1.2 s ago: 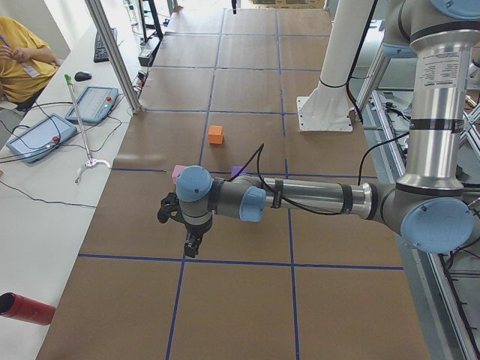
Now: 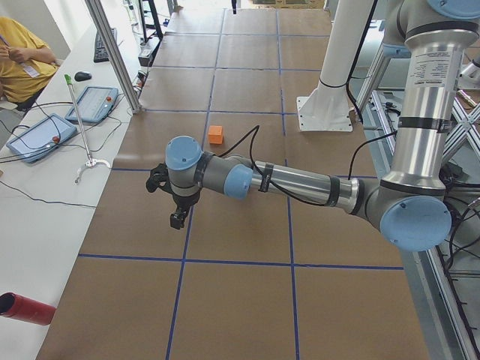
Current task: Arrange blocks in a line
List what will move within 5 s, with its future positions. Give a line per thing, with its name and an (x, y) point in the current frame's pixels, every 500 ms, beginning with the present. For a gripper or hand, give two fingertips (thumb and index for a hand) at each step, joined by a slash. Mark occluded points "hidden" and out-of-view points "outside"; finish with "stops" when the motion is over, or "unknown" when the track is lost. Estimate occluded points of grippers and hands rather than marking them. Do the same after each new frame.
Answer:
orange cube: (216, 135) (216, 135) (216, 135) (216, 135) (216, 135) (215, 136) (213, 142) (212, 159) (212, 172) stops
left gripper: (176, 228)/(181, 220) (187, 192)/(190, 185) (198, 157)/(199, 150) (206, 134)/(207, 128) (210, 138)/(212, 131) (213, 143)/(215, 134) (211, 149)/(212, 140) (210, 165)/(212, 156) (210, 179)/(212, 170) (200, 180)/(203, 171) (186, 180)/(189, 172)
human hand on the left: (8, 47)/(11, 52) (9, 48)/(12, 52) (9, 48)/(12, 53) (9, 49)/(13, 53) (10, 49)/(14, 54) (11, 50)/(15, 54) (12, 51)/(16, 55) (11, 50)/(15, 55) (12, 48)/(17, 52) (15, 47)/(21, 51) (18, 45)/(24, 50)

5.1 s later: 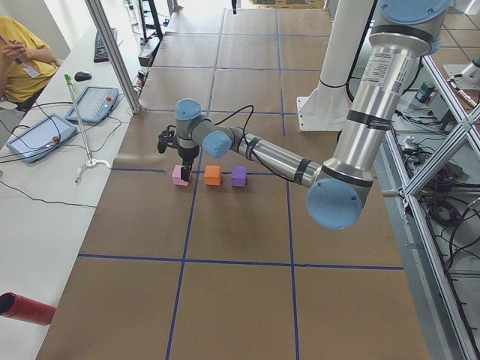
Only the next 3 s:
left gripper: (185, 180)/(187, 172) (189, 217)/(192, 208) (194, 255)/(197, 245) (197, 279)/(200, 268) (197, 276)/(200, 266) (196, 274)/(199, 264) (196, 272)/(199, 263)

